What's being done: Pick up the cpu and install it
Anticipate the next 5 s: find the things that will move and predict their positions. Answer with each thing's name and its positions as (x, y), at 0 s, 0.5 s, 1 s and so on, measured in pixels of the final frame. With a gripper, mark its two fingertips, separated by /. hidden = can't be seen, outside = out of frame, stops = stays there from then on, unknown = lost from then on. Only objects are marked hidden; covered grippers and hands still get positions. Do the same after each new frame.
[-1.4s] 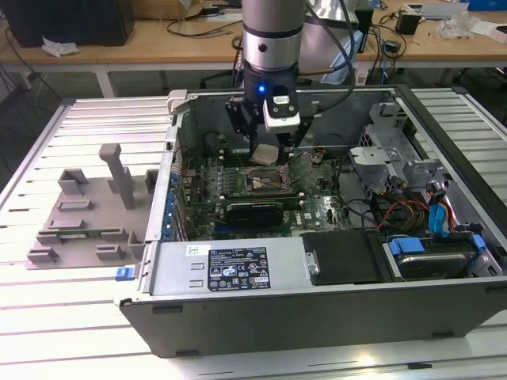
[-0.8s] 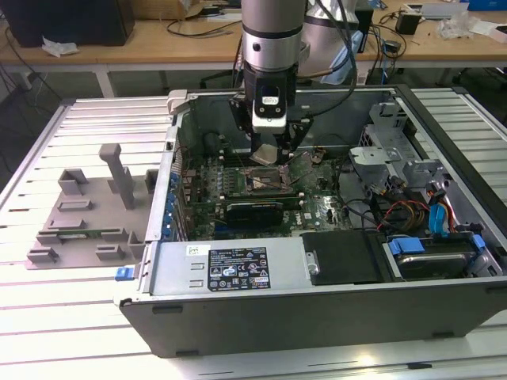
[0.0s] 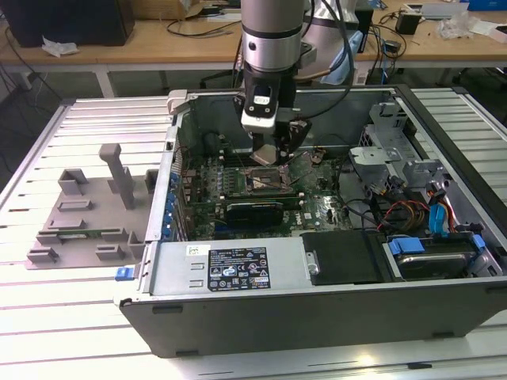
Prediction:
silver square CPU chip: (266, 155) (266, 155) (266, 156) (267, 156) (267, 156) (267, 156) (268, 157) (268, 157) (267, 160) (266, 164) (266, 168)
gripper: (279, 163)/(260, 151) (279, 164)/(262, 151) (278, 165)/(264, 151) (278, 166)/(265, 151) (277, 167)/(267, 151) (276, 168)/(269, 151) (275, 169)/(270, 152) (273, 169)/(270, 152) (272, 170)/(269, 154) (270, 175)/(267, 159) (268, 185)/(266, 169)

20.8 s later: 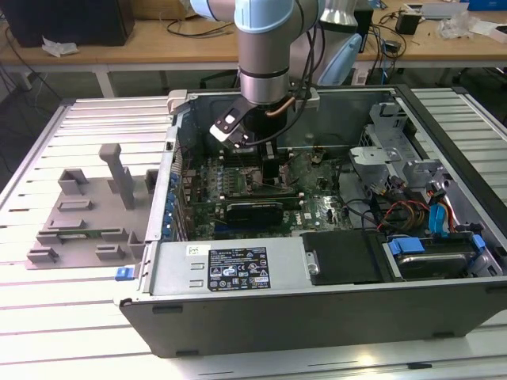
gripper: (268, 185)/(264, 168) (268, 185)/(264, 168) (267, 180)/(265, 175) (266, 177)/(266, 177) (266, 178)/(266, 178) (266, 179)/(266, 179) (266, 179)/(266, 179) (266, 179)/(266, 179) (266, 180)/(266, 179) (266, 179)/(266, 179) (267, 172)/(267, 172)

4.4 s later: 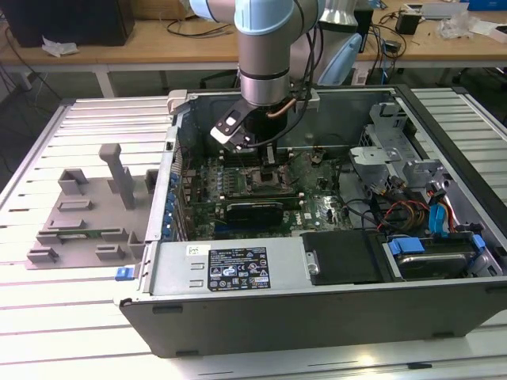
gripper: (266, 180)/(266, 179) (267, 173)/(267, 173) (268, 159)/(267, 159) (268, 158)/(268, 158) (268, 158)/(268, 158) (268, 158)/(268, 158) (268, 158)/(268, 158) (269, 158)/(269, 157) (272, 158)/(272, 157) (275, 158)/(275, 157) (278, 157)/(278, 157)

